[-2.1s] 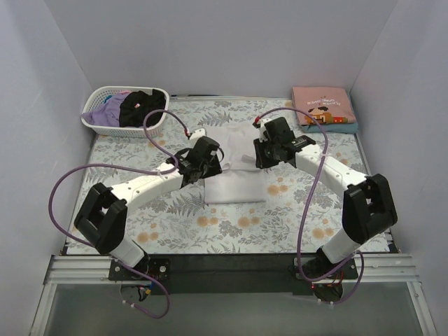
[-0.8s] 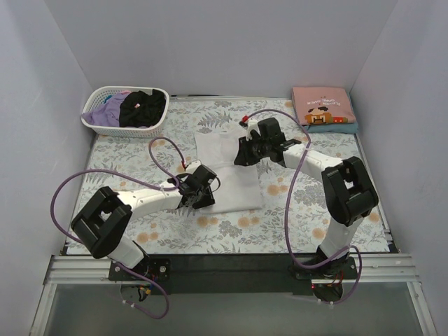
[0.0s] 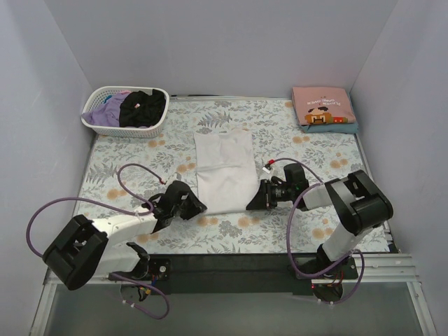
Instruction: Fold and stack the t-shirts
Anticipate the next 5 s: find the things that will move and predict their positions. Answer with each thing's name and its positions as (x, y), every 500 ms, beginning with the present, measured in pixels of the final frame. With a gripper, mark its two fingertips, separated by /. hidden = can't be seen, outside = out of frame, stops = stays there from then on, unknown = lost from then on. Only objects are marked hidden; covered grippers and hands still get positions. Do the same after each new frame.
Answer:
white t-shirt: (225, 172) (225, 172) (225, 172) (225, 172) (225, 172) (225, 172) (225, 174) (226, 191) (227, 208) (227, 204) (227, 188)
robot's left gripper: (202, 209)/(206, 207) (195, 210)/(199, 205) (182, 208)/(197, 200) (184, 213)/(201, 207) (185, 213)/(202, 206) (192, 212)/(203, 209) (196, 213)/(204, 211) (203, 225)/(205, 225) (200, 263)/(202, 262) (207, 207)/(209, 206) (196, 171)/(197, 170)
robot's right gripper: (246, 207)/(247, 207) (251, 206)/(252, 207) (254, 199)/(262, 198) (257, 208)/(265, 206) (257, 208)/(257, 208) (257, 208)/(257, 208) (257, 208)/(257, 208) (257, 220)/(257, 220) (268, 260)/(268, 260) (255, 199)/(255, 199) (248, 154)/(248, 154)

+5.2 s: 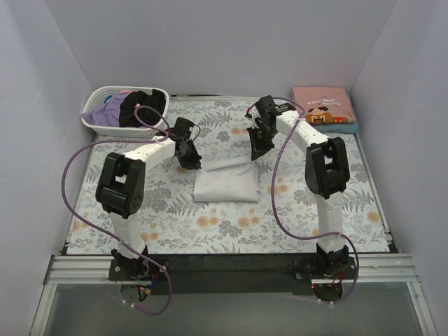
robot's left gripper: (199, 169)/(201, 168) (201, 163)/(203, 162) (205, 159)/(207, 158) (201, 157)/(216, 151) (211, 169)/(217, 167) (218, 154)/(228, 152) (202, 168)/(214, 164) (204, 199)/(213, 193) (211, 172)/(219, 166) (204, 172)/(209, 166) (203, 152)/(209, 146)
robot's right gripper: (252, 160)/(252, 160) (256, 167)/(256, 167) (262, 175)/(262, 175) (261, 166)/(267, 166) (242, 170)/(248, 170) (251, 159)/(256, 159) (242, 187)/(246, 188) (257, 194)/(259, 195) (248, 165)/(252, 166) (246, 168)/(248, 171) (248, 151)/(250, 153)

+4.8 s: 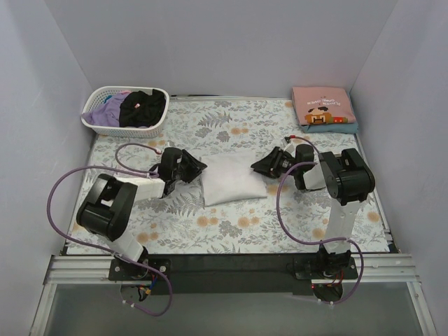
white t-shirt: (233, 178) (232, 178) (231, 178) (231, 178) (231, 178) (228, 175) (228, 175) (228, 175) (227, 177) (226, 178) (235, 168)
robot's left gripper: (201, 171)/(206, 165) (205, 155)/(211, 149) (199, 159)/(203, 154) (189, 151)/(203, 143) (236, 177)/(254, 183) (255, 189)/(266, 198) (257, 186)/(264, 193) (255, 192)/(256, 193) (252, 191)/(254, 192) (252, 193)/(253, 194) (250, 193)/(257, 198)
robot's right gripper: (251, 165)/(254, 168) (246, 144)/(248, 146) (250, 151)/(252, 154) (265, 143)/(270, 146) (301, 160)/(319, 166) (304, 175)/(323, 184) (299, 181)/(316, 190) (290, 182)/(305, 191) (267, 180)/(275, 191) (247, 176)/(254, 185) (249, 186)/(249, 186)

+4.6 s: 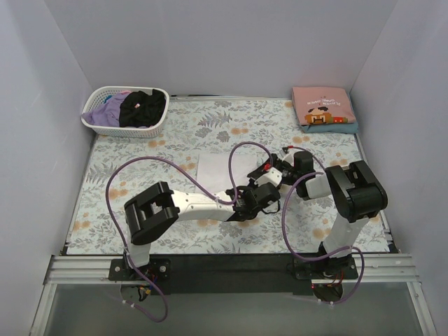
white t-shirt: (226, 178) (236, 166) (246, 154) (256, 143) (279, 122) (295, 102) (309, 97) (315, 100) stops
robot's left gripper: (252, 193)/(253, 194) (251, 193)/(256, 196) (230, 175)/(248, 182) (167, 176)/(189, 176) (163, 179)/(185, 180) (163, 180)/(184, 182) (164, 180)/(184, 181) (164, 178)/(184, 179) (165, 178)/(185, 179) (157, 161)/(181, 156) (134, 176)/(158, 165)
robot's right gripper: (248, 176)/(255, 185) (249, 186)/(249, 186) (255, 176)/(255, 176) (275, 137)/(275, 137) (300, 110)/(300, 110) (315, 95)/(315, 95) (334, 89)/(334, 89) (337, 98)/(337, 98) (340, 101)/(355, 101) (343, 96)/(372, 102) (333, 165)/(361, 169)

